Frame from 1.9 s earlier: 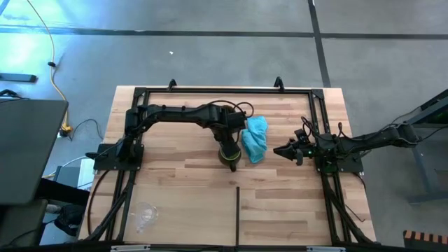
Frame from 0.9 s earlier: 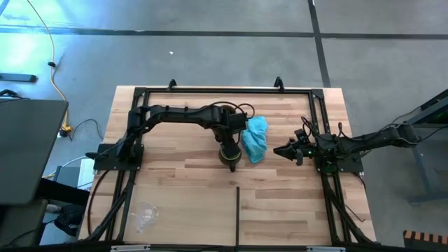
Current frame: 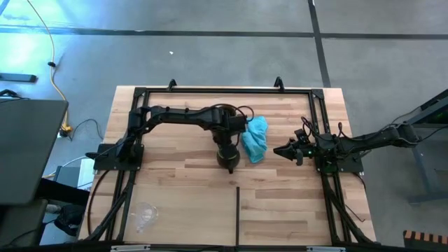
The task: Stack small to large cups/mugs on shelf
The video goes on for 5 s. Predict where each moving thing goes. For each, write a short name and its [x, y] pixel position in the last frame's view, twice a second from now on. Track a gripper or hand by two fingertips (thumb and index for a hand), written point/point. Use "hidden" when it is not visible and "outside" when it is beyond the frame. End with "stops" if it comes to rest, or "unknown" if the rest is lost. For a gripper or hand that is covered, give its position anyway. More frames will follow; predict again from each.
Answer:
dark mug with green interior: [228, 157] [225, 156] [222, 155] [218, 152] [207, 152] [194, 161] [188, 174] [185, 186] [182, 196] [180, 207] [178, 212]
robot's left gripper: [225, 144]/[225, 144] [221, 147]/[221, 147] [219, 144]/[219, 144] [215, 137]/[215, 137] [203, 136]/[203, 136] [192, 145]/[192, 145] [187, 156]/[187, 156] [182, 170]/[182, 170] [179, 183]/[179, 183] [176, 190]/[176, 190] [175, 195]/[175, 195]

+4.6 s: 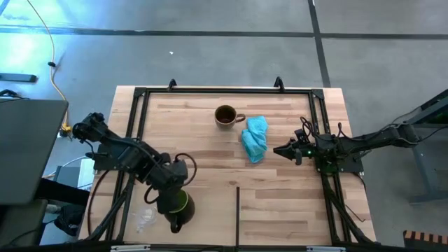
dark mug with green interior: [179, 209] [178, 213] [177, 216] [178, 218] [178, 218] [178, 218] [179, 218] stops
robot's left gripper: [175, 191]/[175, 191] [175, 196]/[175, 196] [174, 197]/[174, 197] [174, 199]/[174, 199] [175, 199]/[175, 199] [173, 200]/[173, 200] [172, 200]/[172, 200] [175, 201]/[175, 201] stops

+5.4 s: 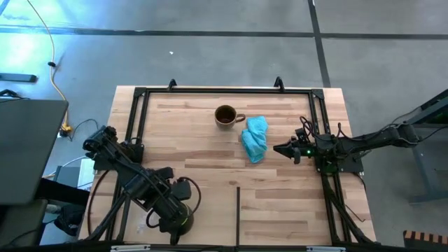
hand on the left: outside outside outside outside [329, 34]/[324, 37] [351, 78]/[346, 80] [388, 106]/[382, 105] [417, 129]/[410, 125] outside outside outside
hand on the right: outside outside outside [361, 3]/[366, 10] [375, 27]/[376, 34] outside outside outside outside outside outside

